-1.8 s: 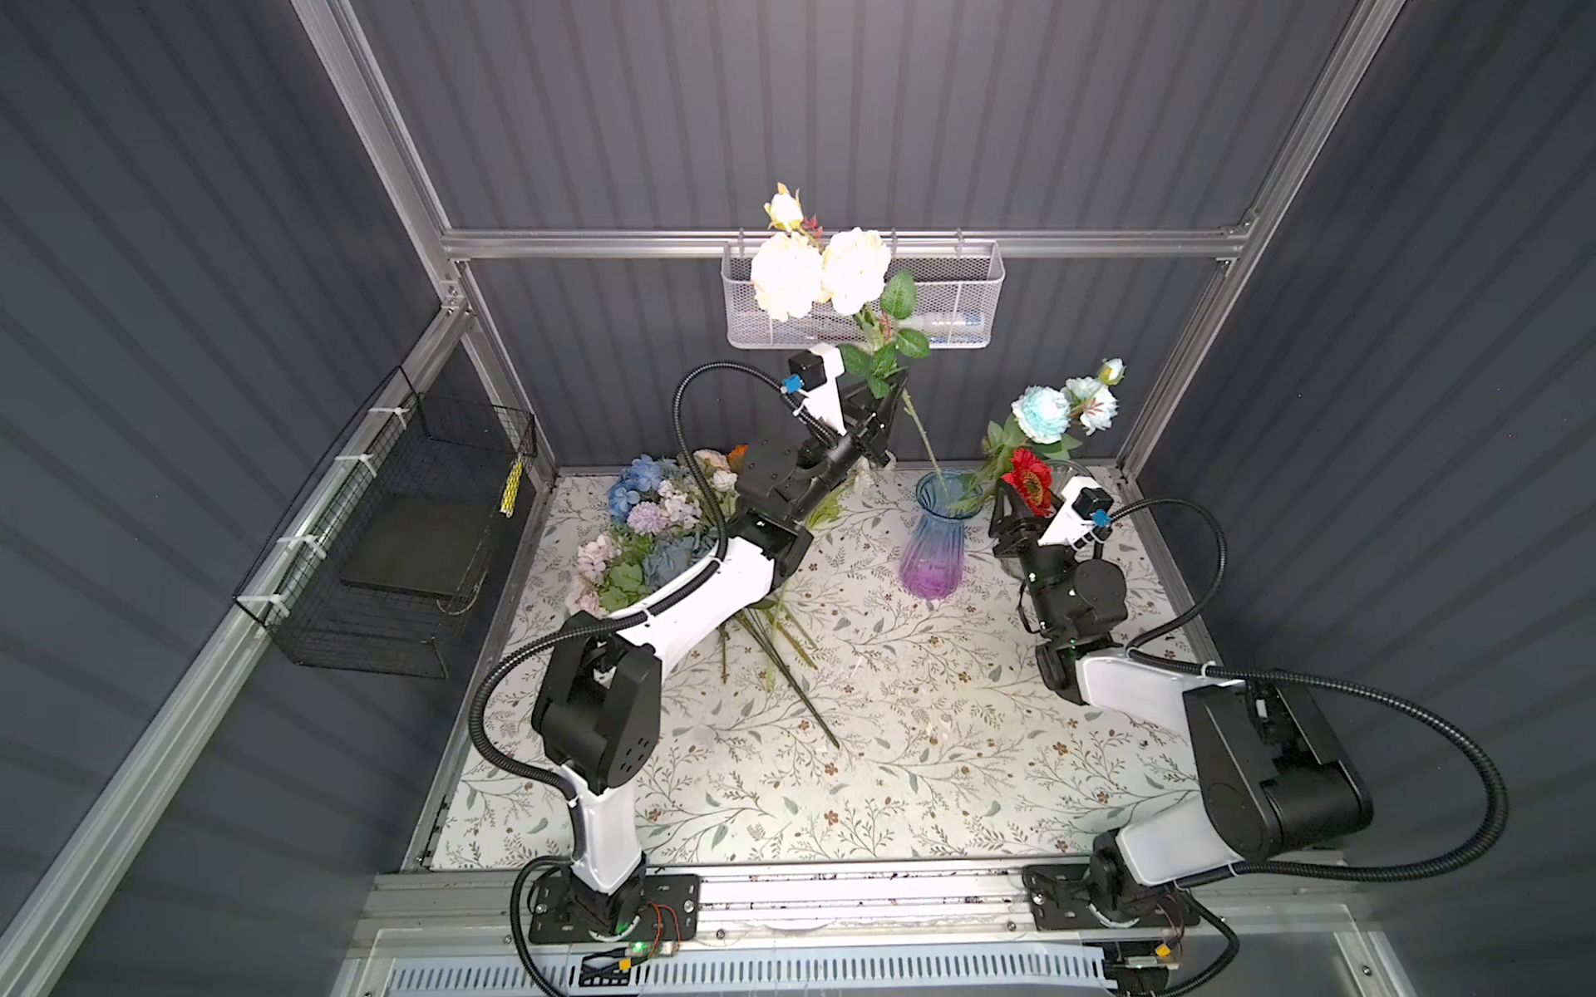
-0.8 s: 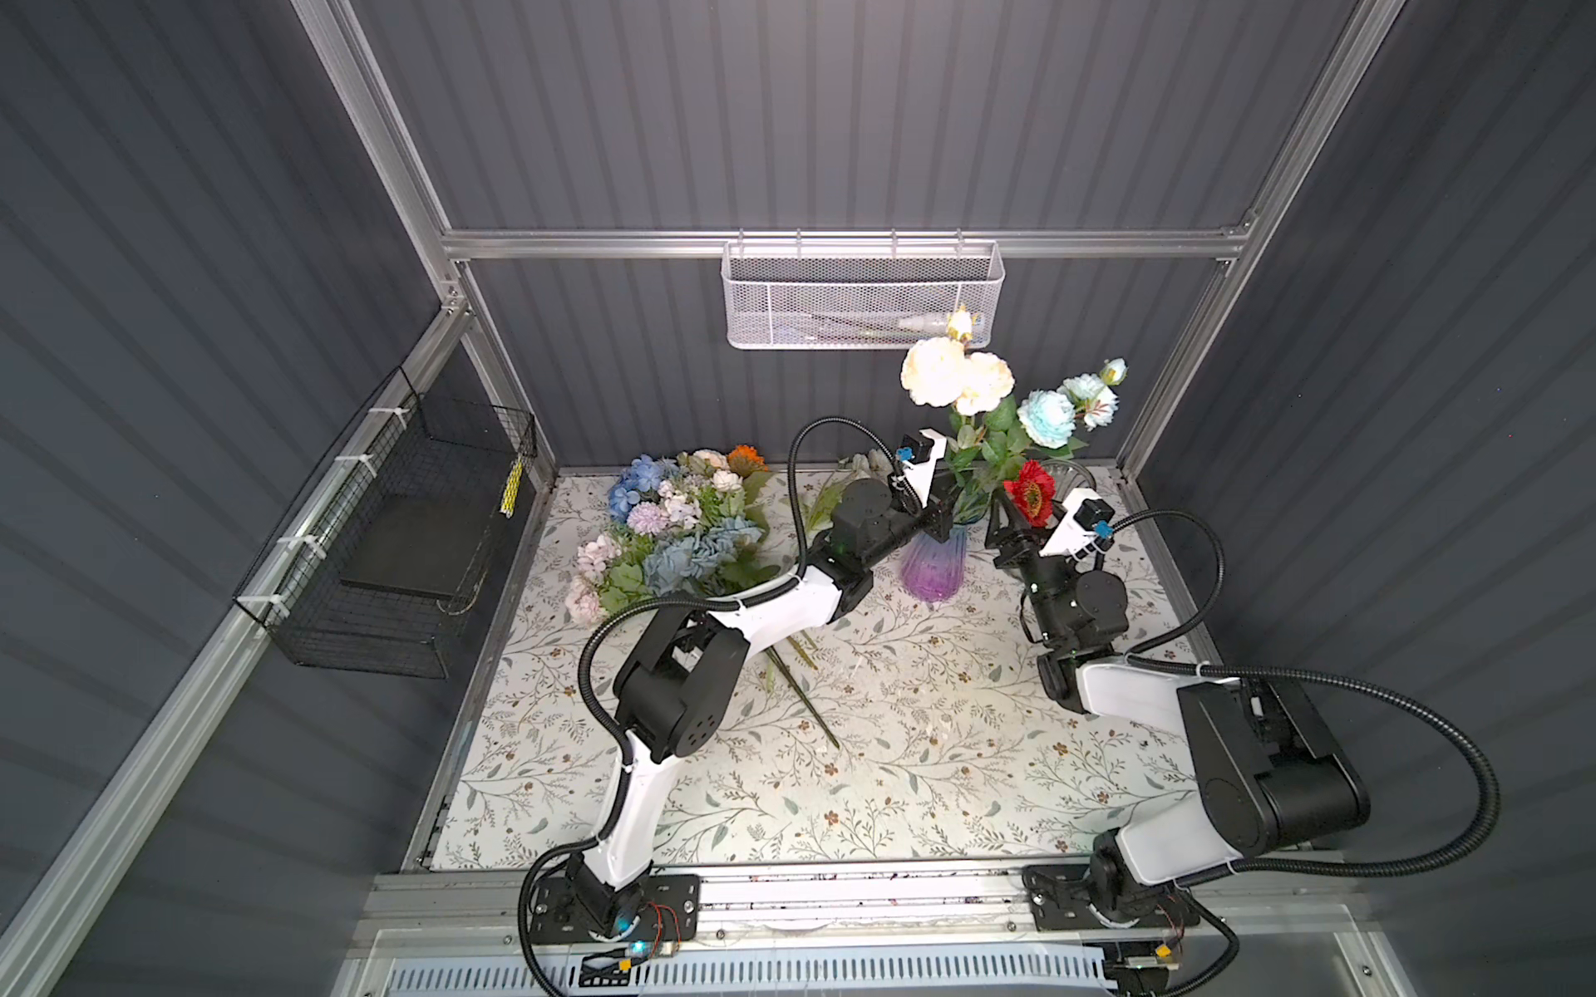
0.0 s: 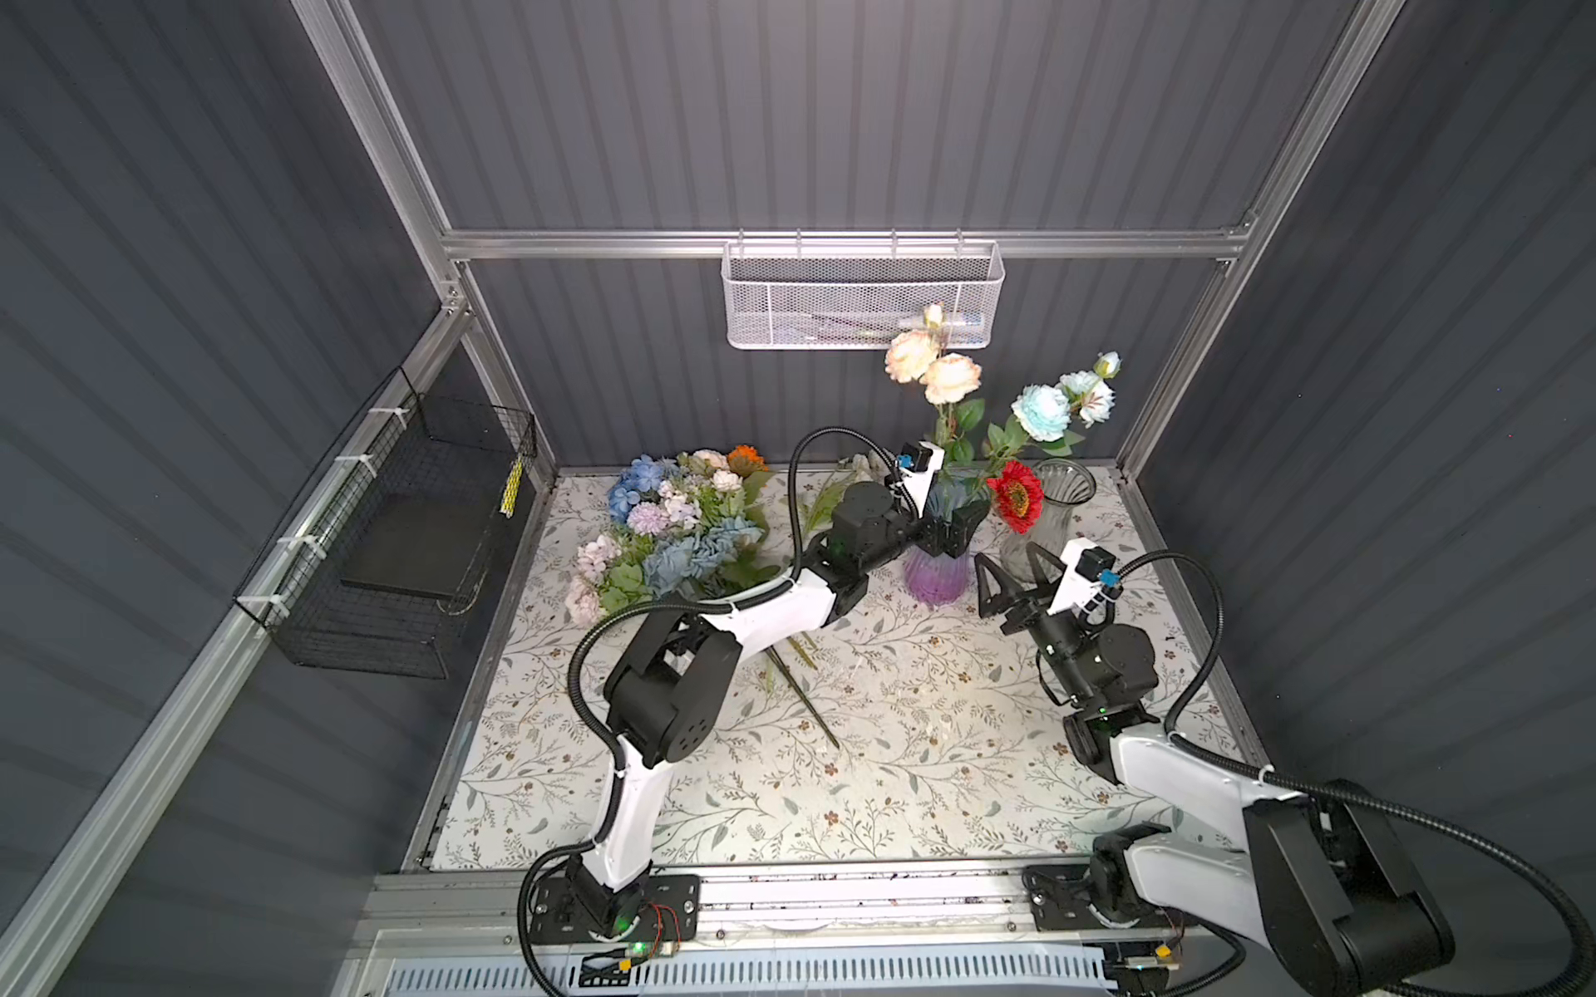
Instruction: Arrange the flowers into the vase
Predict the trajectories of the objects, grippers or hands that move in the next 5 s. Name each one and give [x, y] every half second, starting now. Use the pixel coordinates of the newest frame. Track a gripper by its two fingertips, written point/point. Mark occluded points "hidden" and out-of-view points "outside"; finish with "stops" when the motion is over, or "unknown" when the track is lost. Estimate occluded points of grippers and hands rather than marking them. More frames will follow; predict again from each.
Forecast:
dusty blue rose bunch: [726, 593] [726, 593] [726, 593] [726, 593] [726, 593] [726, 593] [730, 587] [746, 535] [743, 475] [724, 469] [721, 474]
robot's left gripper: [941, 477]/[988, 505] [882, 506]/[938, 533] [747, 544]/[809, 545] [688, 586]/[743, 566] [668, 608]/[714, 578] [671, 604]/[715, 572] [673, 605]/[716, 573] [687, 577]/[726, 551] [747, 546]/[775, 535] [778, 545]/[792, 540] [785, 540]/[786, 540]
robot's right gripper: [977, 557]/[1026, 546] [990, 580]/[1041, 574] [945, 606]/[988, 596] [828, 683]/[856, 667] [783, 690]/[802, 678] [792, 706]/[806, 696] [801, 705]/[805, 702] [811, 659]/[814, 657] [807, 612]/[811, 610] [801, 621]/[805, 618] [801, 625]/[805, 622]

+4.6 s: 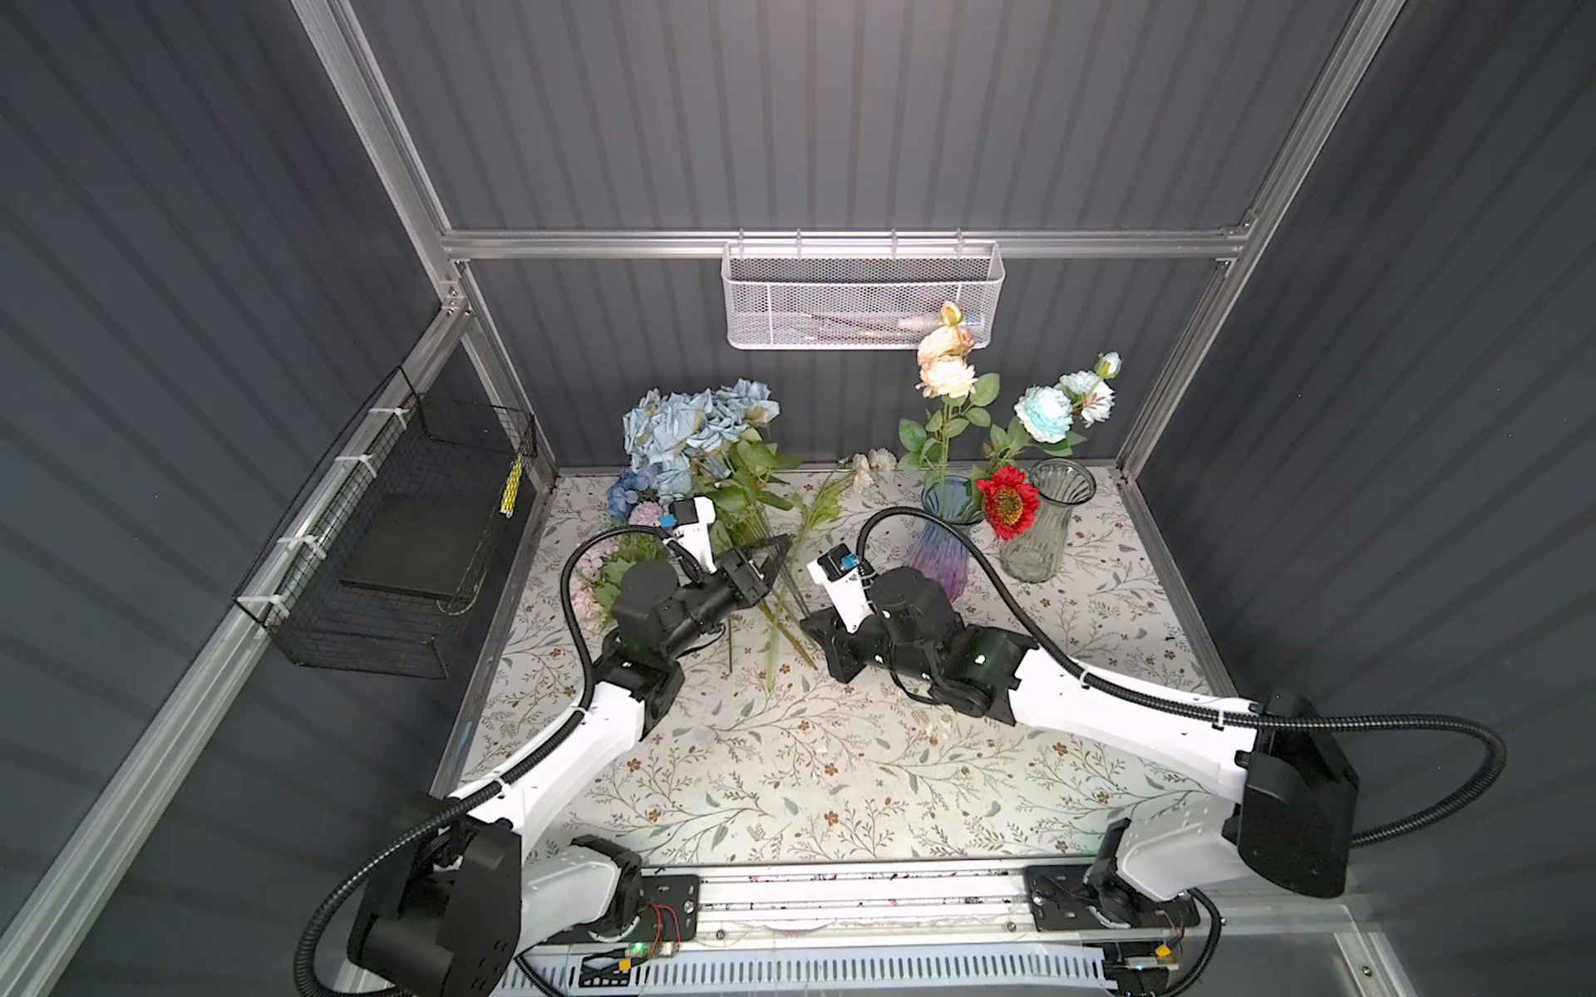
dusty blue rose bunch: [721, 474] [721, 474] [728, 477] [751, 478] [788, 404] [835, 332] [870, 317] [926, 382] [956, 431] [945, 454] [932, 463]
red flower: [1005, 501] [1005, 501] [1005, 501] [1005, 501] [1006, 494] [1015, 474] [1022, 461] [1019, 470] [1017, 479] [1015, 486] [1013, 492]
robot's left gripper: [781, 543]/[790, 540] [785, 540]/[786, 540] [786, 545]/[787, 545] [800, 559]/[801, 559] [847, 465]/[849, 465] [902, 405]/[904, 405] [918, 385]/[920, 386] [955, 444]/[957, 445] [960, 477]/[967, 481] [937, 484]/[980, 509] [912, 521]/[964, 551]
robot's right gripper: [802, 624]/[805, 621] [797, 630]/[810, 619] [888, 620]/[942, 601] [974, 566]/[1033, 563] [971, 502]/[1018, 501] [991, 468]/[1023, 469] [998, 460]/[1033, 460] [997, 469]/[1031, 469] [994, 478]/[1027, 479] [991, 483]/[1027, 484] [991, 500]/[1039, 501]

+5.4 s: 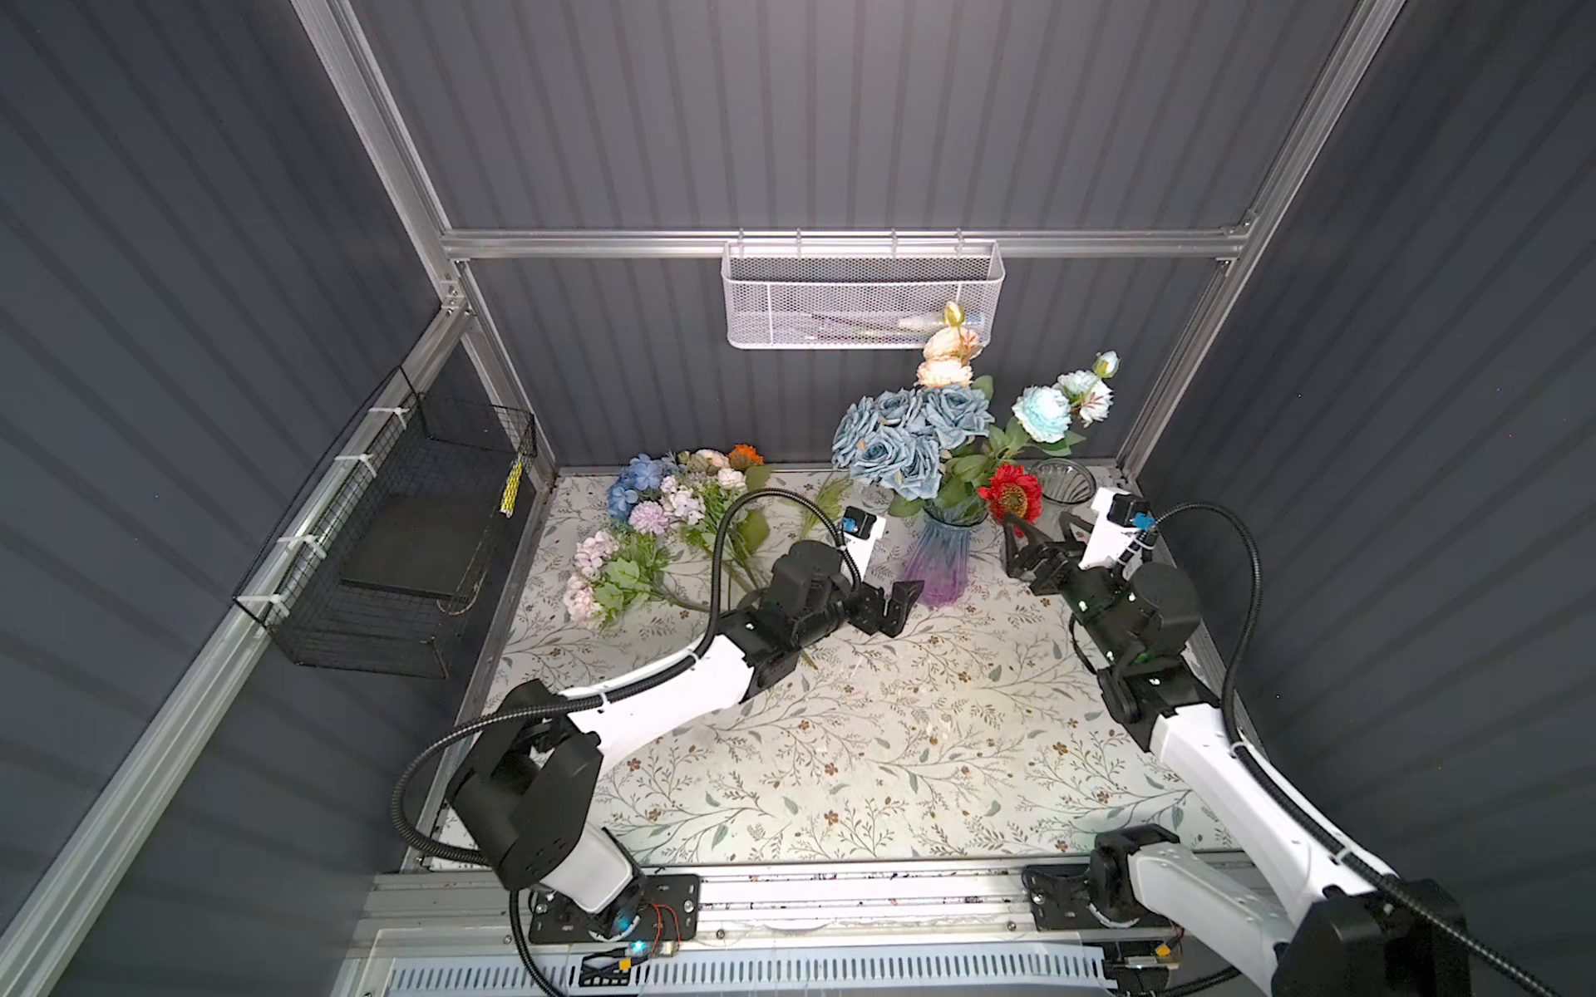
white poppy stem: [818, 523] [818, 523] [818, 523] [818, 523] [817, 526] [797, 520] [784, 473] [806, 379] [829, 285] [961, 312] [996, 337]
robot's left gripper: [866, 558]/[922, 586] [767, 574]/[822, 583] [773, 567]/[802, 571] [784, 580]/[797, 583] [791, 588]/[794, 588] [794, 581]/[797, 580] [753, 587]/[756, 585] [716, 529]/[718, 528] [779, 471]/[781, 473] [886, 513]/[888, 516] [904, 529]/[906, 532]
robot's right gripper: [1006, 516]/[1059, 516] [1002, 576]/[1055, 582] [1003, 580]/[1053, 590] [1003, 580]/[1053, 591] [1005, 577]/[1054, 589] [1008, 569]/[1055, 581] [1007, 556]/[1051, 568] [958, 563]/[1006, 555] [928, 529]/[953, 514] [892, 510]/[909, 489] [887, 502]/[890, 497]

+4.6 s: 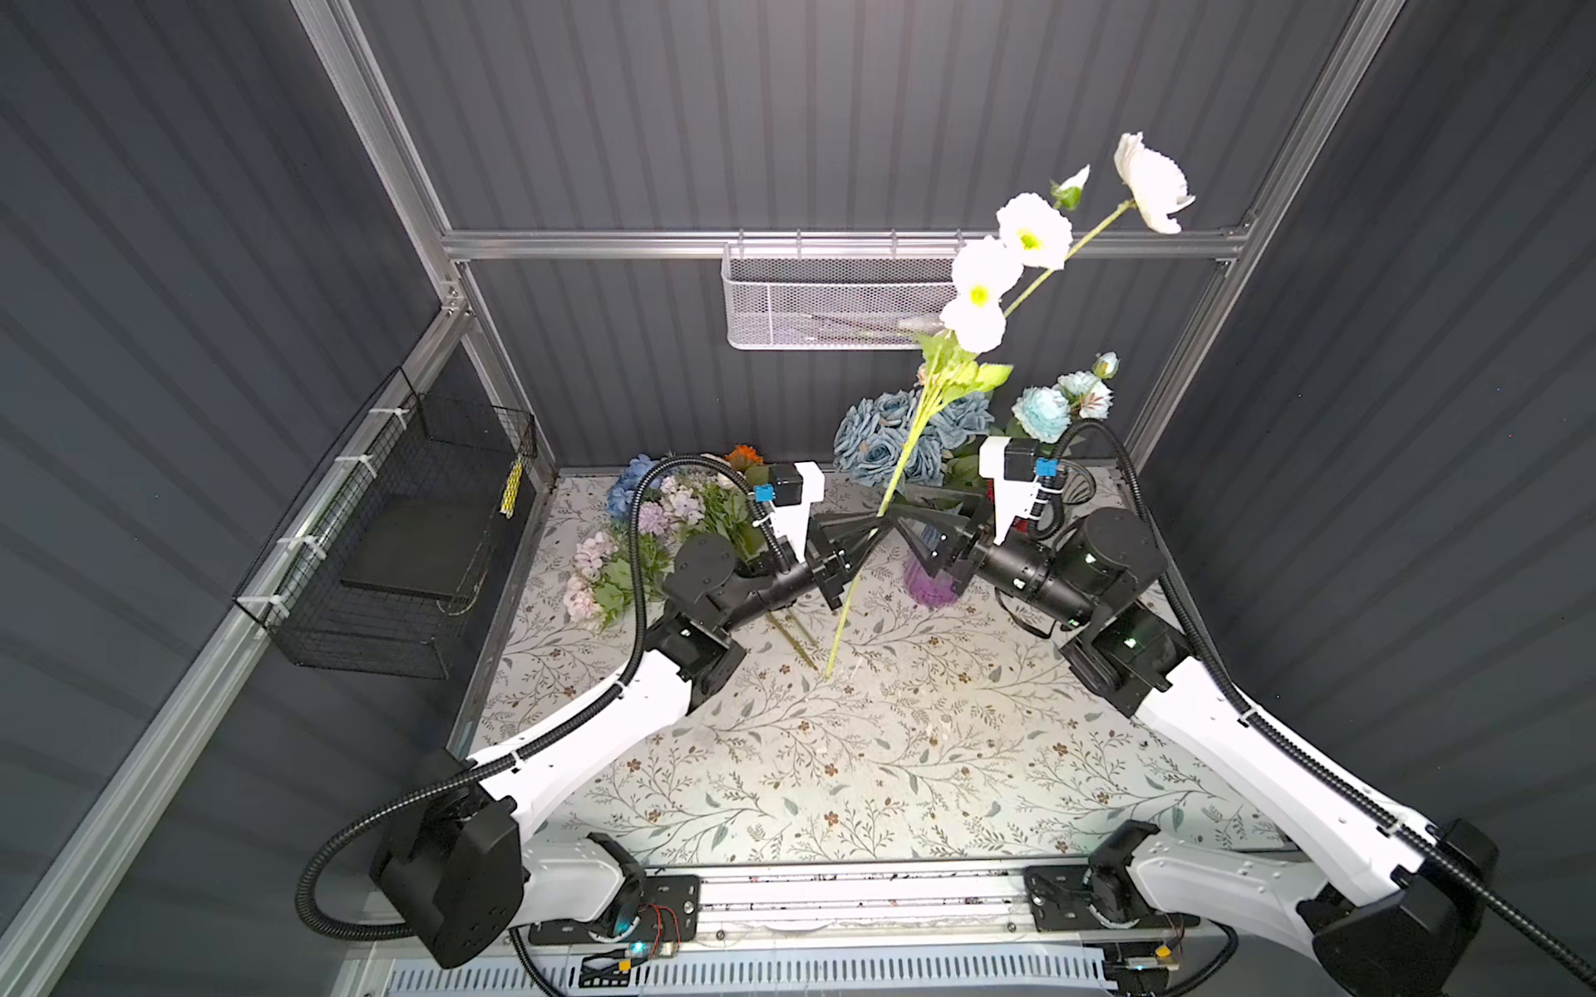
cream and peach rose stem: [945, 404] [945, 404] [947, 403] [948, 402] [950, 401] [966, 403] [982, 404] [984, 404] [993, 408] stops
white poppy stem: [988, 322] [997, 341] [1019, 356] [1041, 371] [1062, 386] [1032, 395] [1002, 404] [970, 388] [951, 414] [948, 444] [950, 443]
robot's left gripper: [890, 516]/[892, 519] [904, 530]/[906, 533] [882, 510]/[922, 556] [877, 550]/[923, 580] [894, 493]/[938, 514] [900, 457]/[932, 471] [905, 455]/[936, 469] [908, 450]/[939, 465] [909, 451]/[940, 466] [900, 459]/[941, 477] [836, 521]/[891, 538]
robot's right gripper: [888, 510]/[904, 490] [887, 501]/[889, 499] [932, 512]/[934, 510] [1001, 540]/[1005, 539] [1001, 470]/[1005, 468] [1003, 415]/[1007, 413] [979, 433]/[984, 431] [960, 470]/[963, 469] [945, 500]/[975, 491] [957, 502]/[1010, 486] [937, 570]/[980, 553]

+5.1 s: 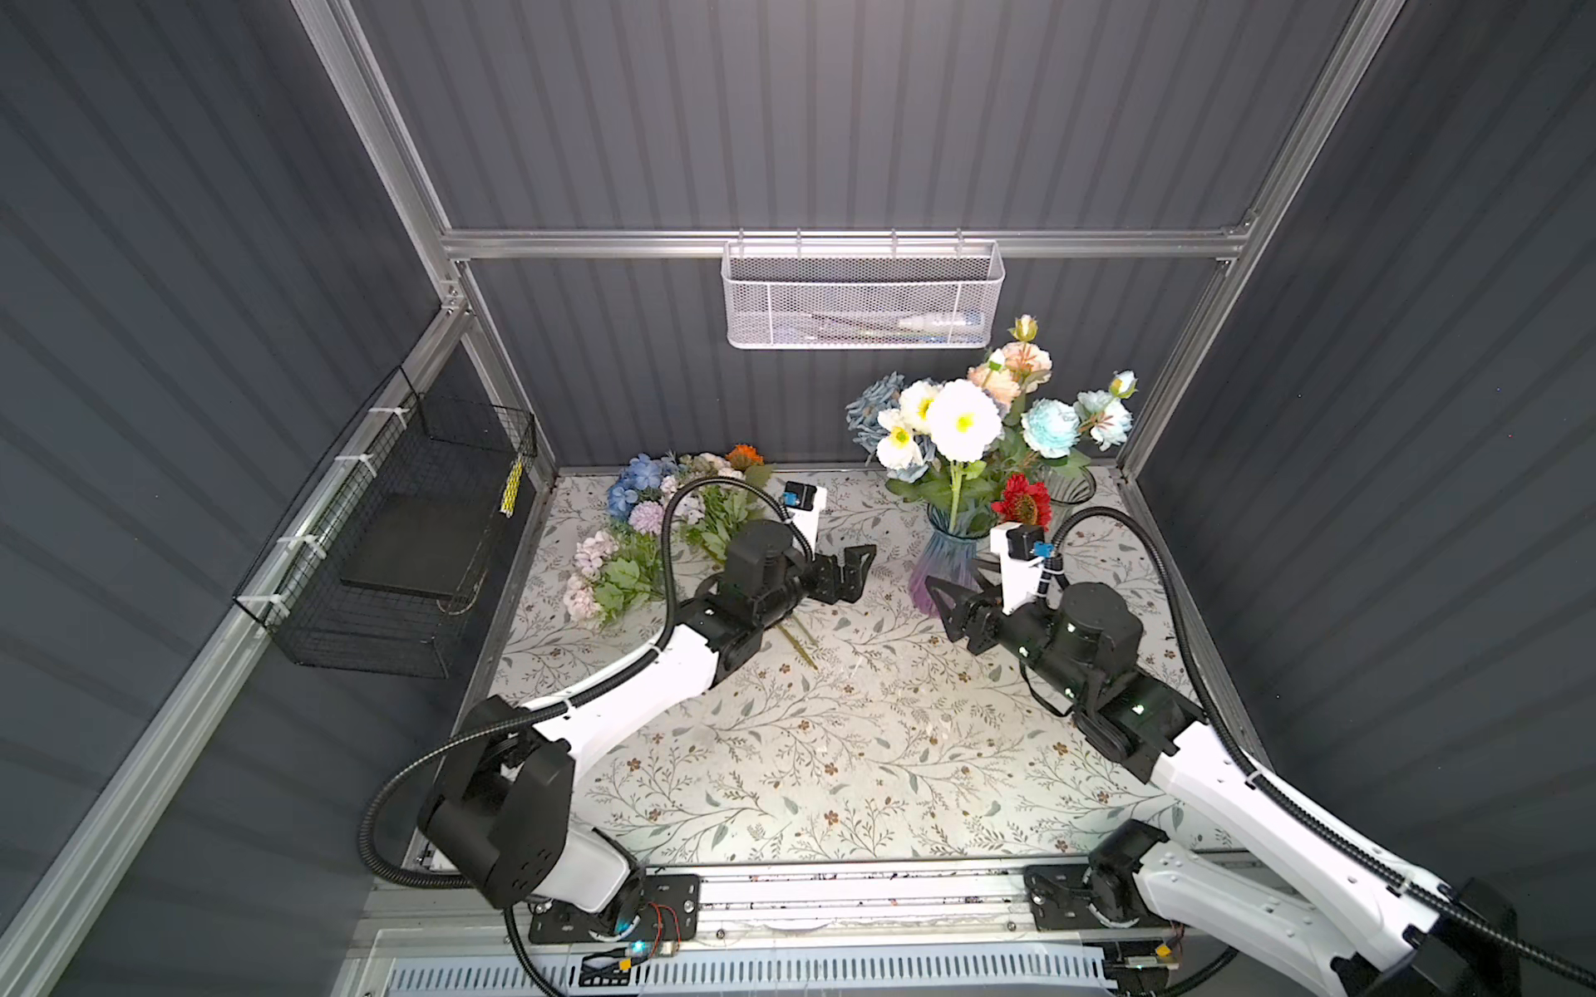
lilac and white bouquet: [706, 526] [706, 526] [706, 526] [706, 526] [706, 526] [703, 528] [703, 528] [704, 525] [711, 521] [733, 511] [753, 526]
orange flower stem: [753, 508] [753, 508] [753, 508] [753, 508] [753, 508] [748, 513] [748, 513] [748, 508] [751, 508] [773, 531] [775, 538]
blue hydrangea stem: [658, 508] [658, 508] [658, 508] [658, 508] [658, 508] [658, 508] [658, 508] [658, 508] [658, 508] [673, 521] [688, 528]
robot's left gripper: [815, 534]/[871, 548] [728, 574]/[763, 573] [714, 614]/[743, 610] [745, 554]/[761, 551] [740, 561]/[753, 557] [731, 568]/[747, 563] [727, 566]/[740, 562] [732, 571]/[743, 568] [736, 576]/[740, 575] [746, 579]/[750, 579] [769, 597]/[772, 597]
robot's right gripper: [927, 580]/[966, 563] [846, 629]/[876, 614] [836, 625]/[867, 610] [835, 623]/[866, 608] stops

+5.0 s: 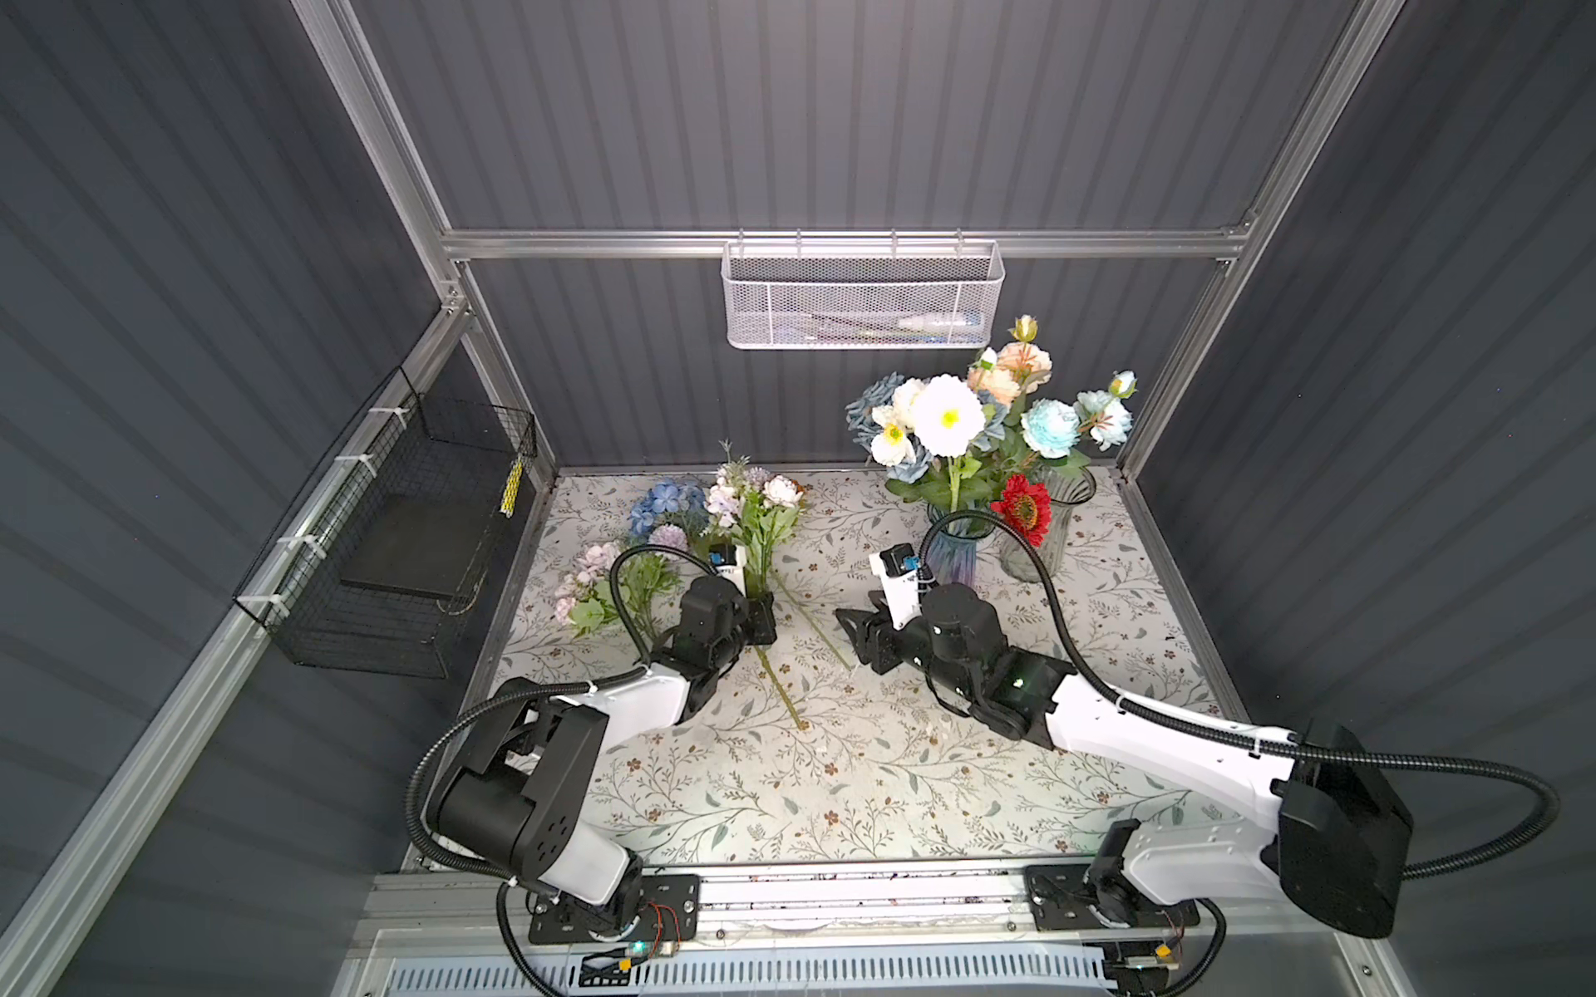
white poppy stem: [935, 436] [935, 436] [935, 436] [935, 436] [935, 436] [935, 436] [957, 437] [1010, 440] [1041, 441] stops
lilac and white bouquet: [753, 526] [766, 503] [751, 474] [748, 444] [761, 446] [784, 451] [807, 448] [829, 441] [843, 434] stops
robot's left gripper: [769, 597]/[772, 597] [791, 573]/[794, 573] [781, 549]/[785, 550] [778, 535]/[782, 536] [804, 545]/[807, 547] [819, 555]/[822, 557] [811, 540]/[847, 569] [824, 581]/[848, 598] [850, 599]/[861, 609] stops
robot's right gripper: [837, 613]/[868, 596] [834, 616]/[865, 599] [835, 615]/[866, 598] [805, 613]/[831, 589] [791, 608]/[807, 593] [799, 588]/[801, 587] [836, 581]/[839, 580] [869, 562]/[872, 561] [842, 569]/[844, 567] [841, 568]/[845, 564] [841, 554]/[864, 539]

